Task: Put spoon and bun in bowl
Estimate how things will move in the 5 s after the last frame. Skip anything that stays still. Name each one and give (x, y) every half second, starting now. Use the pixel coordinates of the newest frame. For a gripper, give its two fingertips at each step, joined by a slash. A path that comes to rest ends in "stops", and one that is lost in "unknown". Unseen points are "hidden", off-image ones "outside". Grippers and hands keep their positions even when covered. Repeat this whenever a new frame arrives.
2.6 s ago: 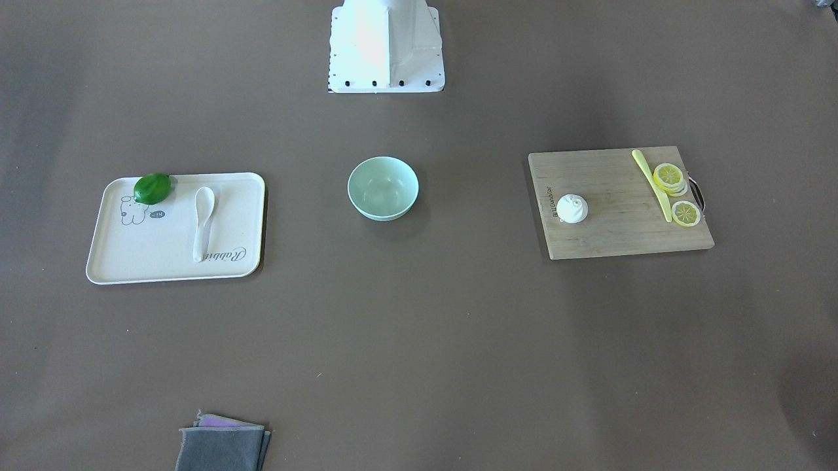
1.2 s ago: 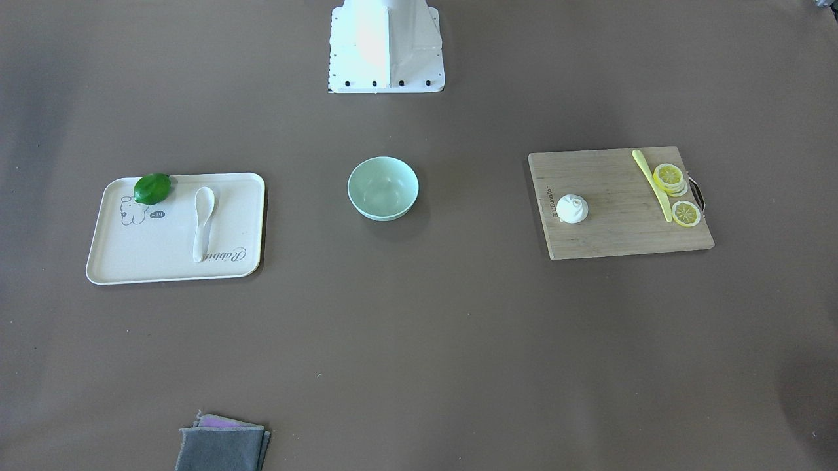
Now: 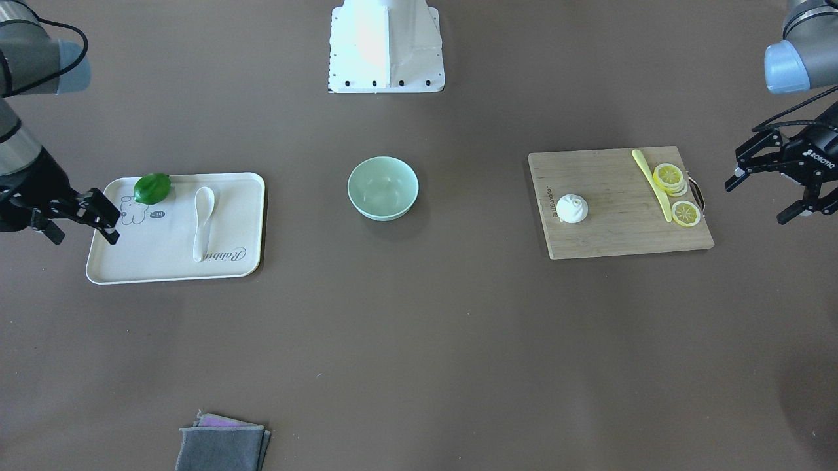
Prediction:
white ceramic spoon: (203, 220) (203, 220) (203, 220) (203, 220) (203, 220) (235, 218) (301, 214) (372, 209) (377, 206) stops
robot's left gripper: (778, 220)/(729, 190) (773, 219)/(724, 189) (771, 219)/(723, 189) (769, 220)/(721, 190) (768, 220)/(720, 190) (766, 220)/(719, 191) (764, 220)/(716, 191) (763, 220)/(716, 190) (763, 220)/(716, 190) (762, 218)/(715, 189) (714, 213)/(670, 193)
robot's right gripper: (109, 240)/(58, 240) (181, 244)/(133, 243) (211, 236)/(171, 237) (215, 234)/(187, 235) (207, 235)/(199, 236) (230, 234)/(222, 233) (300, 224)/(293, 221) (370, 222)/(364, 218) (376, 213)/(366, 206) (359, 213)/(318, 195) (249, 242)/(193, 232)

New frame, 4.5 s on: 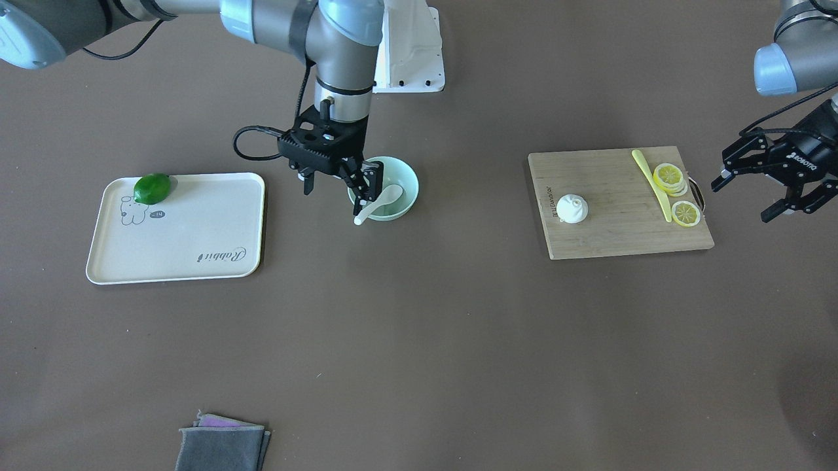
white steamed bun: (572, 208) (572, 208) (572, 208) (572, 208) (571, 208) (570, 208) (568, 208) (519, 203) (468, 197) (440, 193) (412, 188)
robot's left gripper: (760, 217)/(714, 189) (709, 213)/(665, 194) (653, 213)/(610, 198) (628, 209)/(586, 195) (603, 209)/(562, 194) (595, 211)/(556, 197) (582, 210)/(556, 200) (553, 204)/(546, 201) (473, 194)/(468, 191) (402, 175)/(398, 172) (411, 182)/(379, 166)
robot's right gripper: (354, 214)/(311, 196) (240, 244)/(182, 236) (89, 249)/(24, 252) outside outside outside stops

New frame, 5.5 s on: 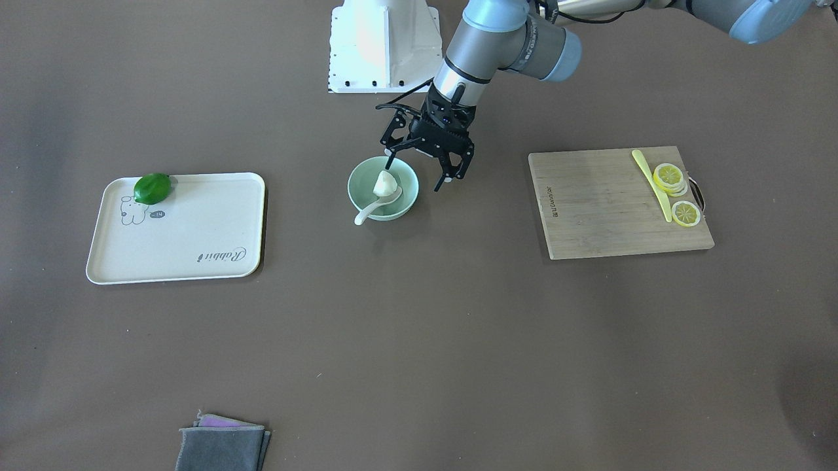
robot's left gripper: (436, 188)/(392, 168) (558, 209)/(508, 191) (773, 219)/(712, 196) outside outside outside outside stops

